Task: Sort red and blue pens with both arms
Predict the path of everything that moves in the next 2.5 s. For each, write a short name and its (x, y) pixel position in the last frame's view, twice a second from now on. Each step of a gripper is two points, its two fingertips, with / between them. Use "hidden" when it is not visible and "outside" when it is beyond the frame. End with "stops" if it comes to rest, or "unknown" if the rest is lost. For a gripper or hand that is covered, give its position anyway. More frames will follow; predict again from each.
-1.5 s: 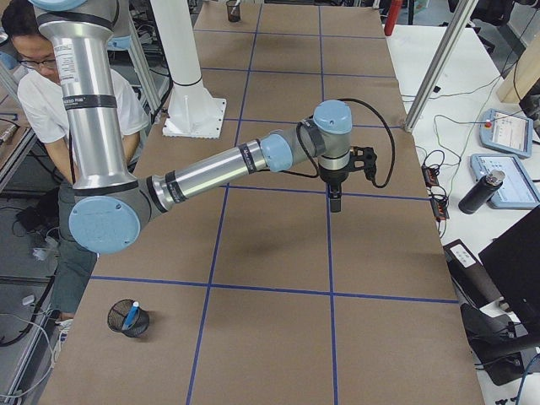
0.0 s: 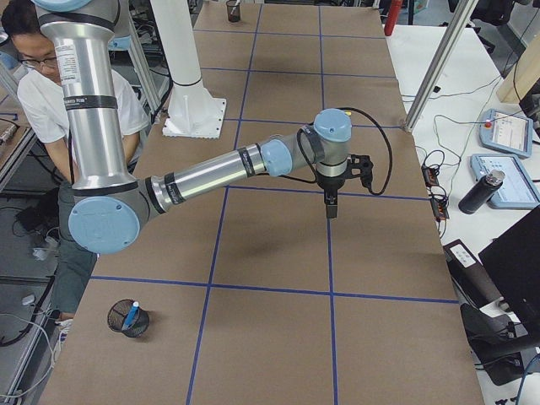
robot's left gripper: outside/(315, 7) (312, 0)/(310, 7) (309, 2)/(307, 9) outside/(299, 6) stops
robot's right gripper: (329, 192)/(331, 216) (323, 199)/(325, 223) (321, 199)/(322, 223) (317, 196)/(319, 221) stops

